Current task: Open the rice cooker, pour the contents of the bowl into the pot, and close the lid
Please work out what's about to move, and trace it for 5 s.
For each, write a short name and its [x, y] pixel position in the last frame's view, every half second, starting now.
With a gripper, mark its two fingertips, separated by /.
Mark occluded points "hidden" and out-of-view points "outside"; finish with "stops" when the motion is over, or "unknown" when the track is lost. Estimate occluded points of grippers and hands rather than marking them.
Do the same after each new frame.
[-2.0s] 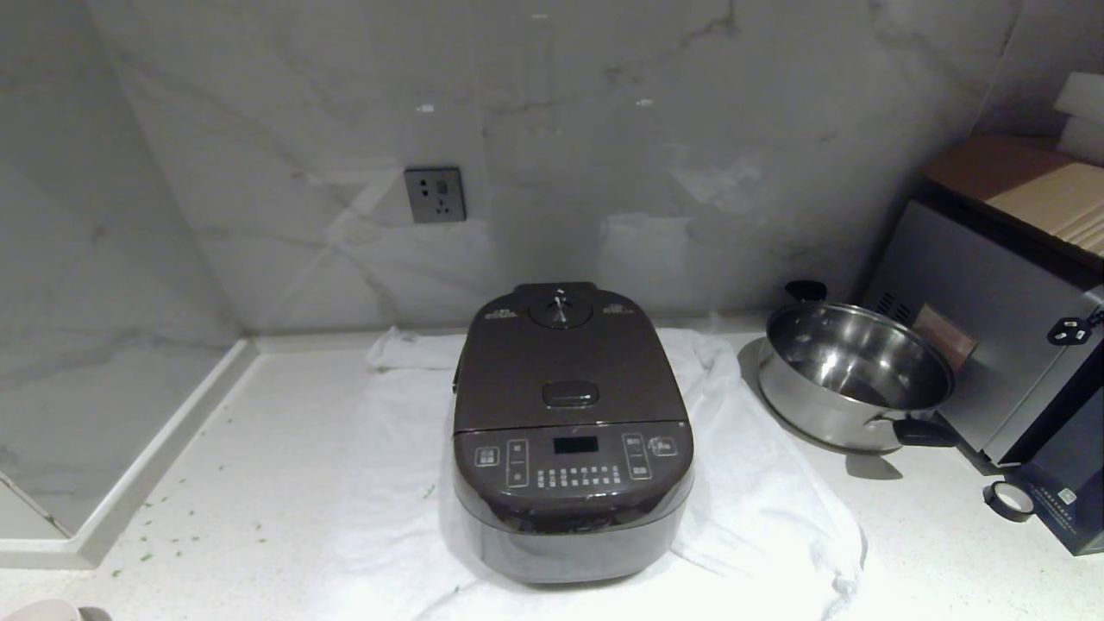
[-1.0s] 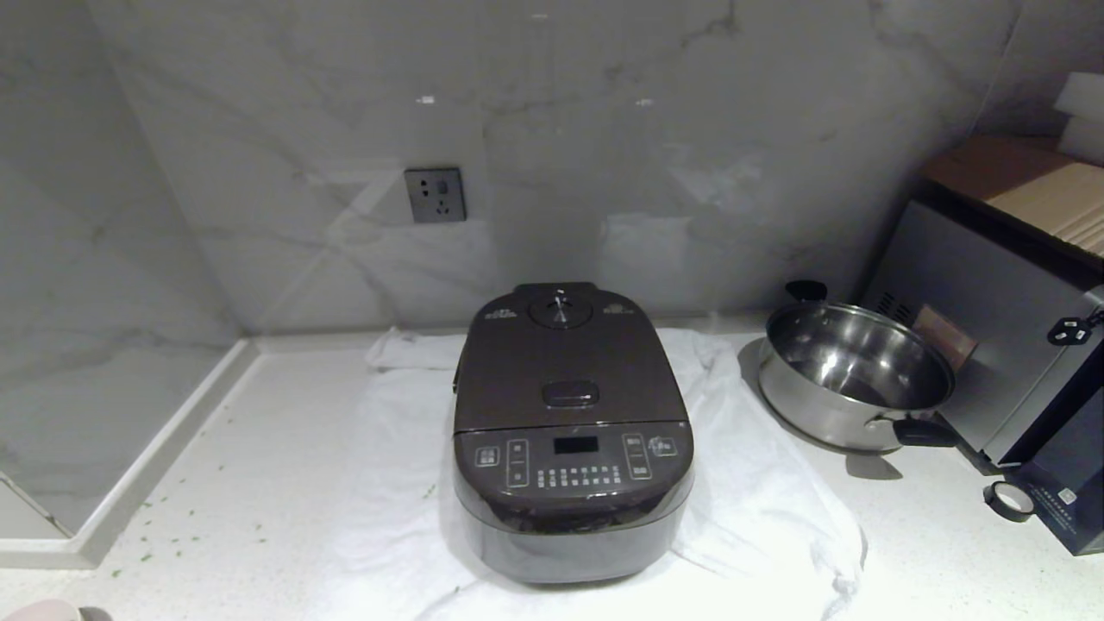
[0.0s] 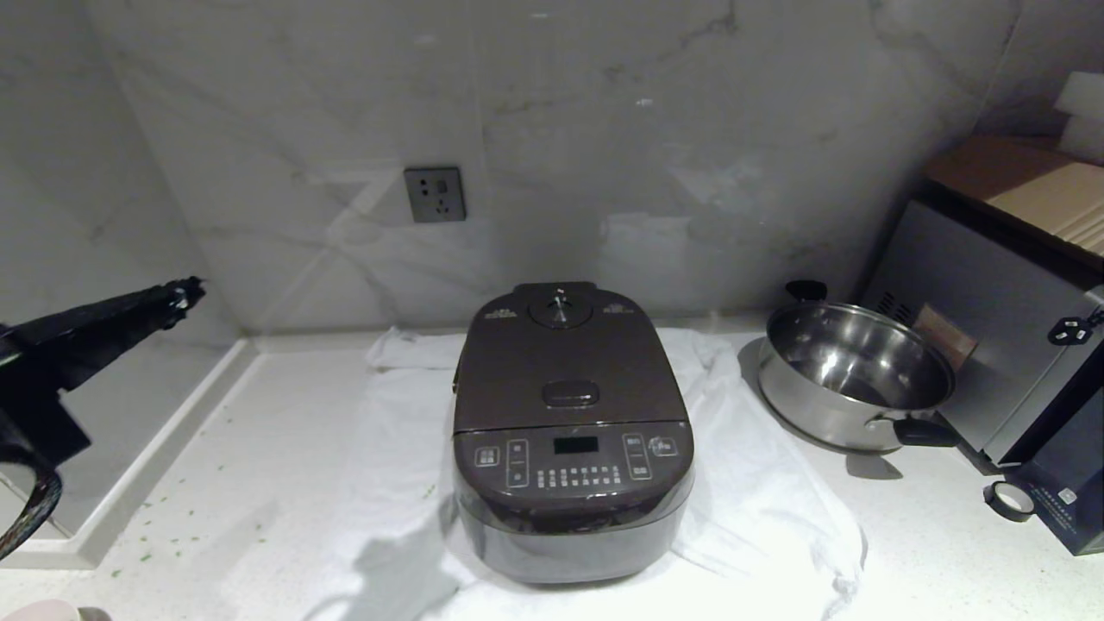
robot's left gripper: [199, 296]/[202, 296] [412, 215]/[414, 216] [504, 274]/[506, 275] [577, 361]/[580, 363] [606, 355]/[609, 356] [583, 377]/[586, 378] [580, 388]/[583, 389] [581, 396]/[584, 398] [582, 403]/[584, 405] [578, 415]/[580, 417] [588, 372]/[590, 374]

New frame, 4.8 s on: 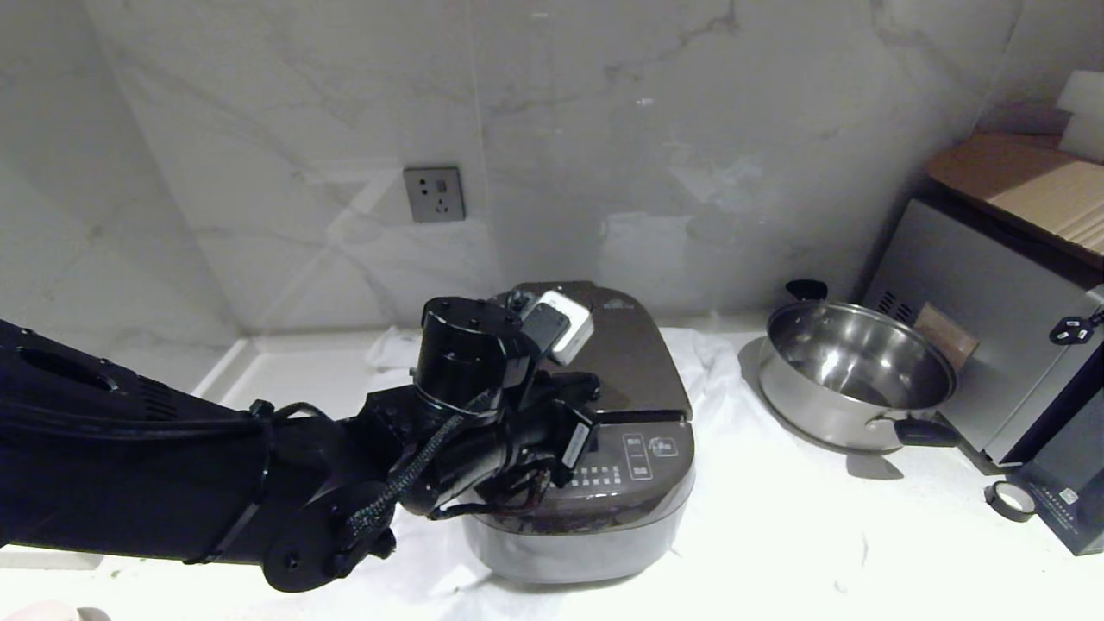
rice cooker lid: [568, 350] [568, 328] [565, 268] [564, 235] stops
robot's left gripper: [587, 392]/[589, 393] [579, 334]/[582, 335] [525, 225]/[528, 225] [470, 159]/[473, 158] [400, 210]/[403, 210] [259, 292]/[262, 292] [102, 360]/[106, 361] outside outside outside outside

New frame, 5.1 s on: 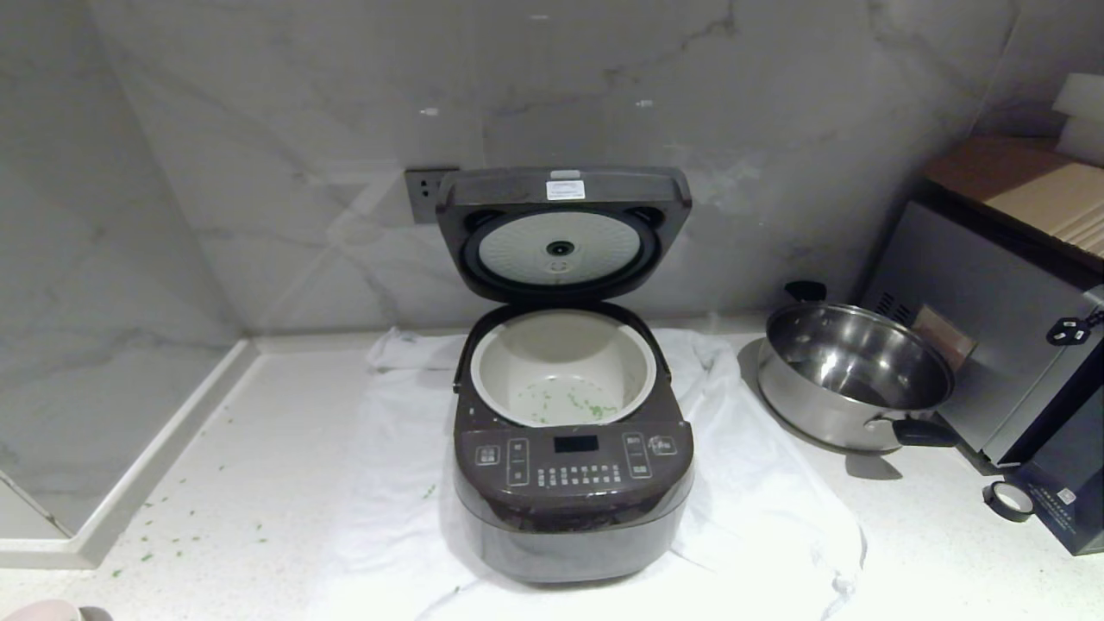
rice cooker lid: [564, 235] [559, 220] [554, 208] [611, 202] [786, 210] [995, 256] [1096, 312] [1099, 328] hidden hidden hidden
pink bowl with chopped greens: [41, 616] [59, 603] [85, 573] [160, 528] [319, 465] [502, 424] [611, 415] [628, 424] [636, 458] [643, 486] [643, 486]
chrome faucet handle: hidden hidden hidden hidden hidden [111, 411] [259, 351] [274, 352] [256, 376] [242, 395] [242, 395]

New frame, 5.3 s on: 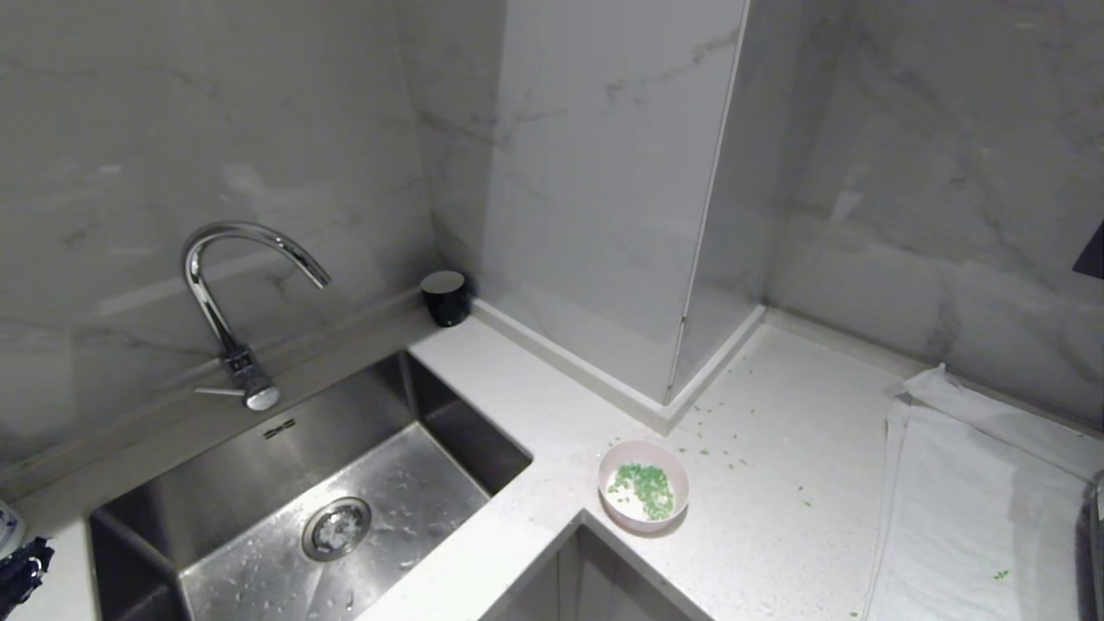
robot's left gripper: [37, 558]/[42, 558] [159, 437]/[163, 436] [210, 425]/[213, 424] [177, 432]/[228, 405] [180, 419]/[245, 380] [166, 429]/[234, 385] [176, 416]/[229, 379] [204, 401]/[208, 399] [205, 404]/[209, 401] [215, 412]/[217, 411] [216, 410]/[218, 409]

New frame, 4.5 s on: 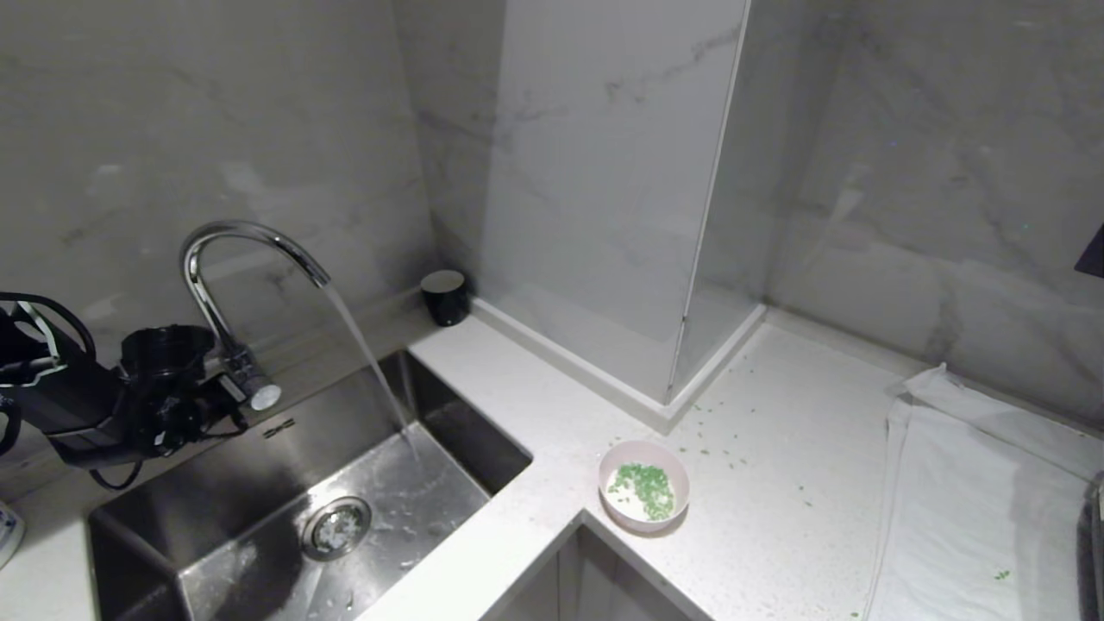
robot's left gripper: [215, 412]/[217, 411] [216, 410]/[218, 408] [240, 421]/[243, 420] [308, 423]/[310, 421] [402, 422]/[404, 421] [484, 416]/[486, 416] [550, 422]/[552, 422] [588, 438]/[590, 438] [598, 454]/[629, 460] [573, 466]/[631, 479] [577, 472]/[643, 488]

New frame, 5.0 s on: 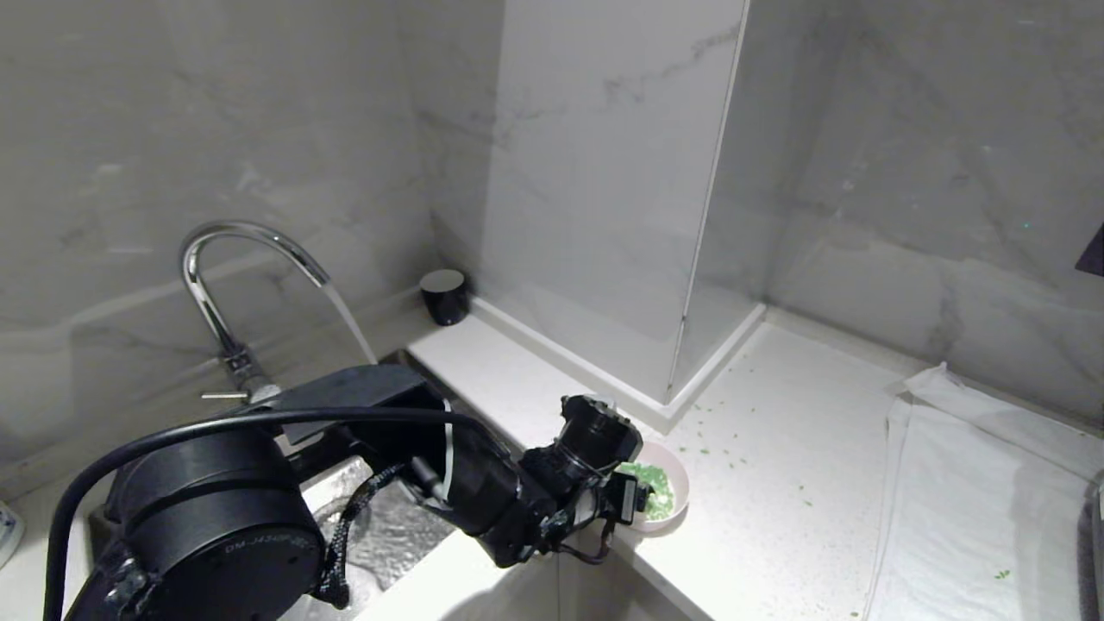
pink bowl with chopped greens: [643, 486] [643, 486] [643, 486] [643, 486] [643, 486] [646, 495] [618, 484] [573, 463] [501, 444] [451, 428] [421, 416]
robot's left gripper: [577, 472]/[643, 488] [574, 453]/[645, 467] [566, 444]/[639, 460] [553, 482]/[626, 498] [578, 479]/[615, 485] [599, 492]/[602, 492] [581, 483]/[584, 484] [533, 459]/[536, 458] [462, 447]/[465, 446] [414, 439]/[417, 438] [381, 424]/[383, 423]

